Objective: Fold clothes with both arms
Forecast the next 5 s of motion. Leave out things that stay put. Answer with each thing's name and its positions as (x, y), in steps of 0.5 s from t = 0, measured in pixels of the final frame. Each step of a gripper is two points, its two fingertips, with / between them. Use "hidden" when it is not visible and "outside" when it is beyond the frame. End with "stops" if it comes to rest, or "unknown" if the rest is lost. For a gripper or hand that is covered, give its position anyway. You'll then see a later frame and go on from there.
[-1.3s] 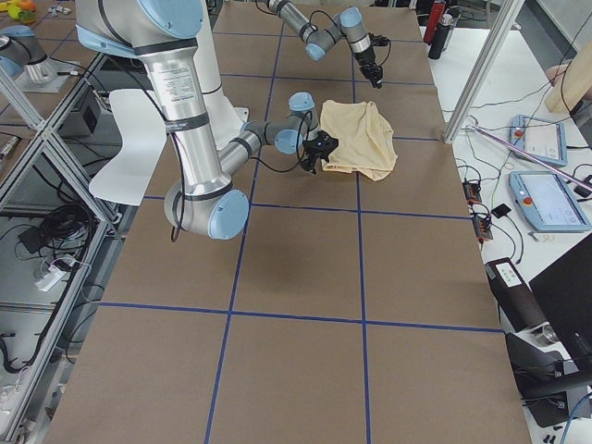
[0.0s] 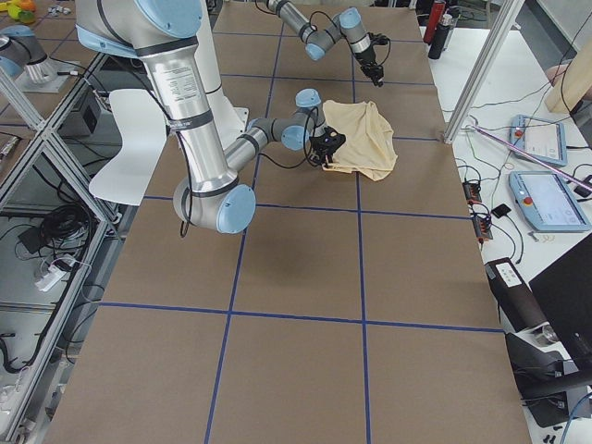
pale yellow shirt: (358, 139) (348, 144) (338, 149) (327, 154) (311, 156) (301, 157) (301, 157) (301, 157) (301, 157) (303, 155) (313, 148)
robot's left gripper: (377, 85)/(381, 86) (376, 85)/(380, 86) (375, 81)/(379, 81) (363, 75)/(367, 75) (339, 80)/(343, 80) (315, 99)/(320, 101) (307, 110)/(313, 112) (305, 113)/(311, 116) (308, 116)/(312, 118) (314, 116)/(314, 116) (332, 107)/(332, 107)
robot's right gripper: (332, 162)/(325, 168) (331, 162)/(330, 163) (310, 161)/(310, 162) (257, 152)/(256, 153) (240, 141)/(230, 150) (285, 128)/(268, 142) (318, 130)/(301, 144) (323, 134)/(305, 148) stops

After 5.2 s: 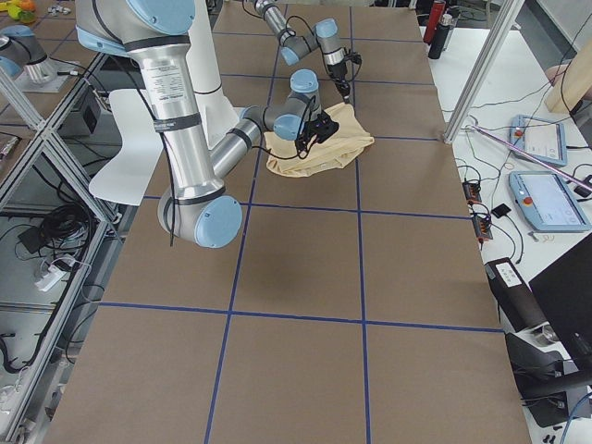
pale yellow shirt: (320, 143) (327, 140) (334, 138) (340, 135) (340, 135) (340, 135) (341, 135) (341, 135) (343, 135) (344, 136) (339, 139)
robot's left gripper: (345, 104)/(345, 104) (380, 109)/(380, 109) (387, 104)/(390, 107) (381, 95)/(384, 98) (379, 94)/(383, 97) (379, 94)/(383, 97) (379, 94)/(383, 97) (379, 95)/(382, 97) (379, 94)/(382, 96) (358, 90)/(363, 90) (315, 96)/(322, 97)
robot's right gripper: (324, 137)/(306, 151) (326, 136)/(308, 150) (329, 132)/(313, 147) (312, 135)/(297, 149) (304, 141)/(289, 154) (302, 146)/(291, 155) (301, 146)/(292, 154) (299, 148)/(296, 150) (298, 147)/(298, 147) (293, 149)/(293, 150) (281, 152)/(281, 152)

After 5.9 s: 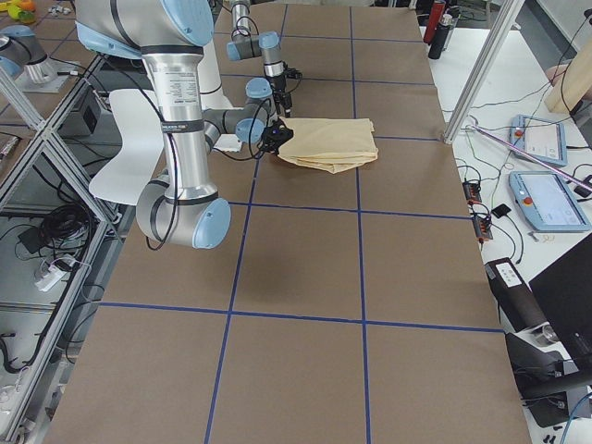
pale yellow shirt: (328, 143) (328, 143) (328, 143) (328, 142) (320, 142) (328, 141) (336, 141) (339, 142) stops
robot's left gripper: (280, 114)/(288, 117) (278, 118)/(284, 120) (280, 119)/(282, 120) (281, 115)/(281, 115) (283, 98)/(283, 98) (317, 90)/(317, 90) (344, 96)/(344, 96) (357, 102)/(357, 102) (374, 99)/(379, 100) (379, 90)/(387, 91) (376, 70)/(379, 73)
robot's right gripper: (277, 154)/(276, 154) (277, 154)/(276, 154) (277, 153)/(276, 154) (277, 153)/(276, 153) (274, 143)/(274, 143) (307, 137)/(306, 137) (336, 140)/(336, 141) (350, 149)/(349, 150) (375, 152)/(368, 156) (394, 147)/(378, 160) (400, 167)/(387, 184)

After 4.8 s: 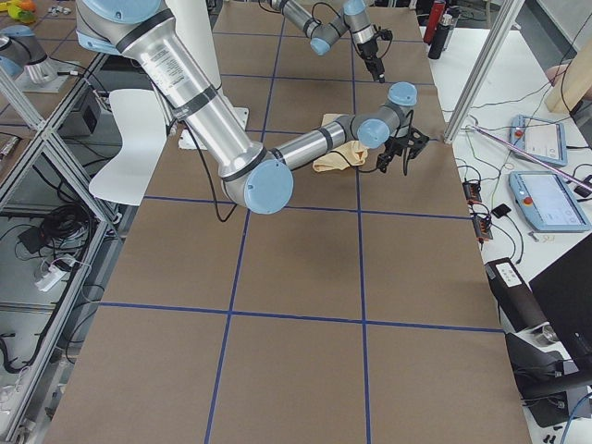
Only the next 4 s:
robot's left gripper: (377, 81)/(383, 83) (374, 54)/(373, 58) (365, 13)/(360, 19) outside/(351, 4) outside/(349, 1) outside/(346, 1) outside outside/(347, 0) outside/(342, 1)
robot's right gripper: (397, 156)/(383, 171) (400, 186)/(390, 206) (385, 242)/(382, 269) (369, 268)/(370, 298) (364, 272)/(368, 304) (361, 267)/(365, 299) (358, 265)/(362, 297) stops

